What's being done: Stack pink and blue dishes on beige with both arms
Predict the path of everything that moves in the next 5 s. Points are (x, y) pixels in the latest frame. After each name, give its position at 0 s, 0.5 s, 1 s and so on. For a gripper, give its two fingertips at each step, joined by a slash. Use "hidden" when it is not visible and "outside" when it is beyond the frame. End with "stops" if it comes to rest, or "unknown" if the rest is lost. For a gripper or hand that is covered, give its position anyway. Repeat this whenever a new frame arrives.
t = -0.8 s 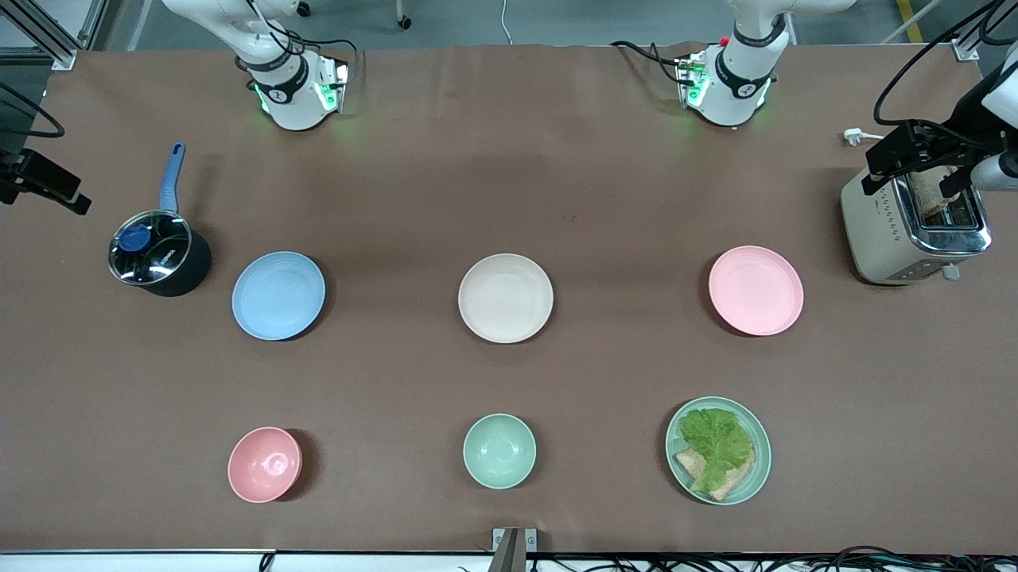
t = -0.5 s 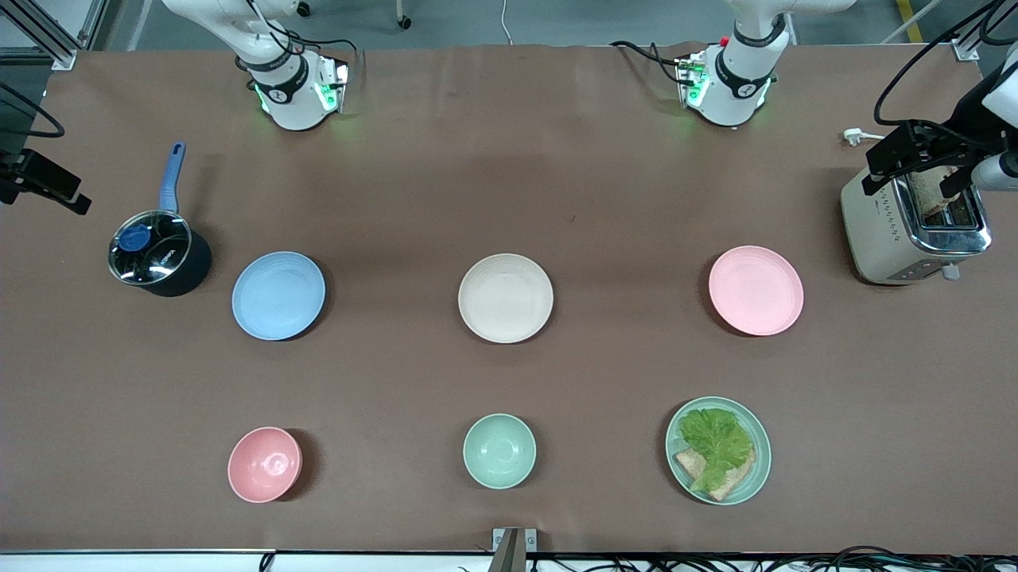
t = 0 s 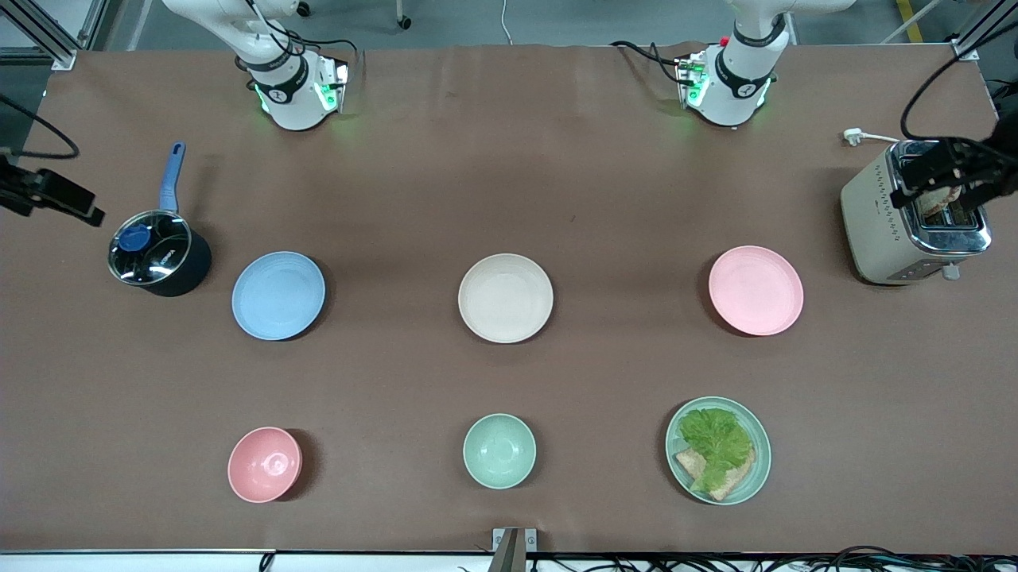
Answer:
pink plate: (756, 291) (756, 291) (756, 291) (756, 291) (747, 296) (692, 293) (598, 283) (546, 287) (506, 294) stops
blue plate: (278, 296) (278, 296) (278, 296) (278, 296) (282, 297) (269, 306) (264, 310) (306, 307) (359, 304) (417, 299) (480, 276)
robot's left gripper: (897, 204)/(960, 207) (859, 282)/(909, 286) (800, 308)/(842, 311) (778, 304)/(807, 306) (785, 302)/(790, 303) (752, 307)/(754, 307) (637, 289)/(639, 290) (579, 292)/(581, 293) (546, 290)/(551, 291) (546, 294)/(578, 299) (665, 285)/(710, 294)
robot's right gripper: (37, 211)/(101, 221) (132, 290)/(177, 292) (194, 305)/(229, 300) (227, 303)/(247, 300) (245, 301)/(249, 301) (237, 306)/(238, 305) (211, 305)/(214, 305) (268, 301)/(271, 301) (312, 299)/(315, 299) (367, 293)/(370, 293) (434, 274)/(436, 274)

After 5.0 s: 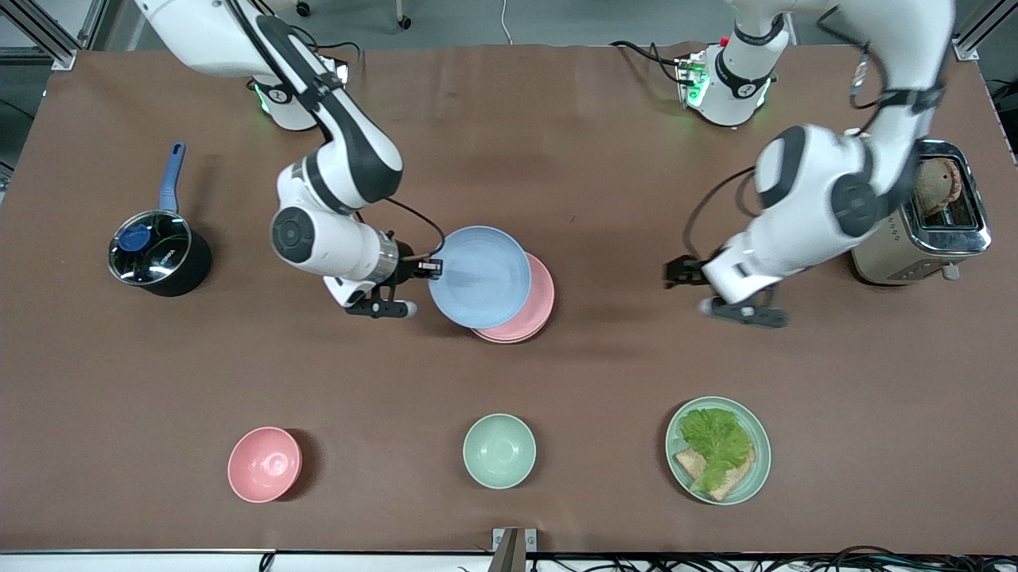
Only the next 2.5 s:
blue plate: (480, 276) (489, 282) (497, 288) (504, 292) stops
robot's left gripper: (665, 285)/(710, 294) (771, 280)/(830, 288) (866, 209)/(939, 212) (885, 168)/(961, 171) (879, 180)/(952, 183) (879, 181)/(952, 183)
robot's right gripper: (434, 274)/(436, 274) (459, 280)/(461, 280) (459, 281)/(470, 281) (374, 309)/(415, 306) (170, 288)/(224, 299) (46, 220)/(107, 238)

